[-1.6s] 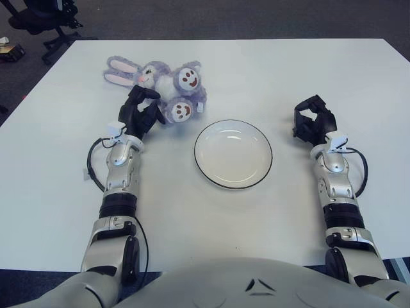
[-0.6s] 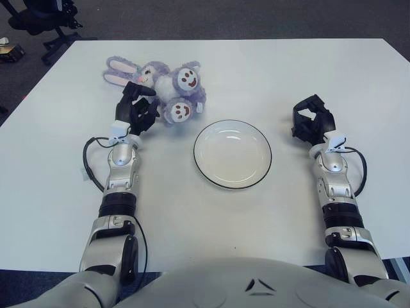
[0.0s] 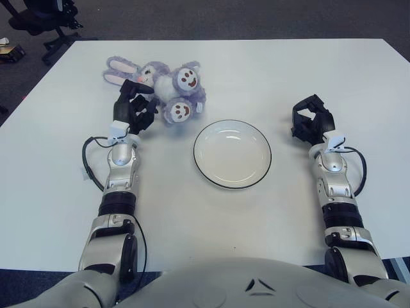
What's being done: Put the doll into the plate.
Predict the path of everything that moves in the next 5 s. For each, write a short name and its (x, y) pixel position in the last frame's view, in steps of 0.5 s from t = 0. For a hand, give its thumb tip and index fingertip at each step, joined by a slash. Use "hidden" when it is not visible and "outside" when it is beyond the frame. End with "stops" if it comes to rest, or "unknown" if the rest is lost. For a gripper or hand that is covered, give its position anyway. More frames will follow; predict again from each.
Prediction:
left robot hand: (156, 99)/(154, 91) (148, 92)/(145, 77) (142, 86)/(138, 63) (154, 97)/(144, 67) (153, 98)/(140, 41) (153, 93)/(140, 29) (157, 88)/(149, 25) (161, 84)/(158, 22) (164, 93)/(169, 41) (166, 103)/(180, 60) (168, 106)/(186, 68)

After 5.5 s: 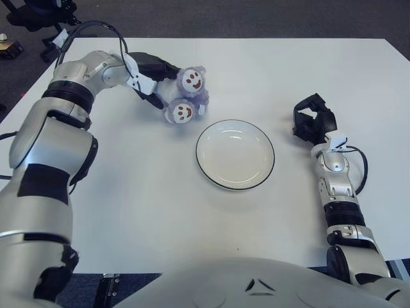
purple plush rabbit doll: (165, 89) (167, 87) (170, 83) (171, 81) (171, 82) (171, 85) (170, 89) (170, 89) (170, 87) (173, 83) (176, 79)
left robot hand: (163, 108)/(183, 72) (160, 112)/(179, 76) (163, 107)/(179, 71) (164, 105)/(178, 69) (166, 107)/(177, 72) (168, 110)/(179, 78) (169, 113)/(182, 83) (170, 113)/(182, 83) (170, 110)/(181, 80) (170, 105)/(181, 75) (169, 100)/(181, 70)

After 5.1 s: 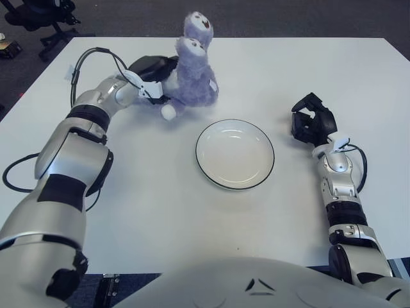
purple plush rabbit doll: (177, 78) (185, 68) (197, 65) (207, 69) (220, 80) (231, 91) (234, 99) (238, 104) (250, 117) (260, 129) (261, 132)
left robot hand: (169, 99)/(181, 69) (174, 92)/(184, 59) (184, 89)/(192, 56) (193, 92)/(201, 60) (202, 101)/(213, 68) (210, 109)/(224, 75) (210, 116)/(229, 83) (210, 120)/(233, 86) (213, 129)/(249, 96) (213, 132)/(266, 102) (214, 132)/(272, 98)

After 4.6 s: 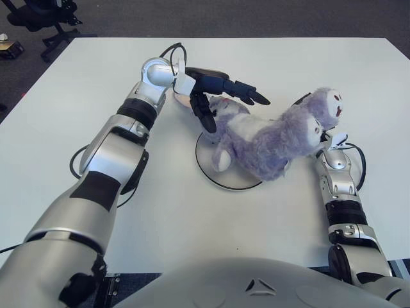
left robot hand: (213, 132)/(270, 103) (214, 132)/(273, 97) (214, 132)/(275, 90) (209, 110)/(259, 48) (193, 59)/(223, 25) (179, 50)/(208, 16) (171, 36)/(185, 7) (169, 57)/(158, 36) (164, 96)/(158, 78) (171, 105)/(164, 88) (171, 105)/(163, 86)
right robot hand: (292, 114)/(290, 109) (292, 113)/(290, 108) (292, 113)/(290, 108) (292, 113)/(290, 108) (292, 113)/(290, 108) (292, 113)/(290, 108) (292, 113)/(290, 108) (297, 113)/(295, 108) (302, 113)/(301, 108) (305, 114)/(305, 109) (308, 113)/(308, 107)

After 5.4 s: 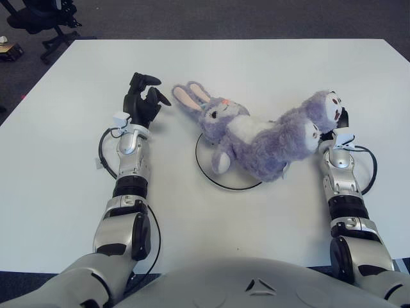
left robot hand: (171, 105)/(161, 83) (174, 113)/(164, 89) (175, 117)/(166, 93) stops
right robot hand: (311, 111)/(311, 105) (313, 111)/(312, 104) (313, 110)/(312, 104) (313, 110)/(312, 103) (313, 110)/(312, 103) (315, 109)/(314, 102) (319, 107)/(319, 97) (319, 106)/(319, 96) (312, 111)/(311, 103) (304, 117)/(301, 112) (306, 114)/(304, 108)

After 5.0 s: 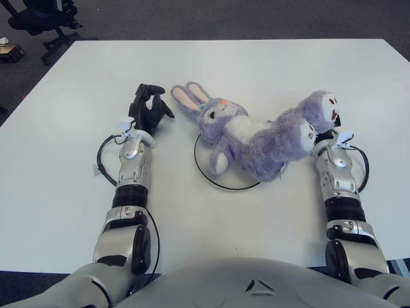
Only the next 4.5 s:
right robot hand: (306, 114)/(304, 108) (315, 109)/(314, 101) (318, 106)/(318, 96) (317, 105)/(317, 95) (308, 110)/(307, 103) (304, 113)/(302, 107) (303, 114)/(301, 108) (303, 114)/(301, 108) (304, 114)/(302, 109) (309, 116)/(308, 111)

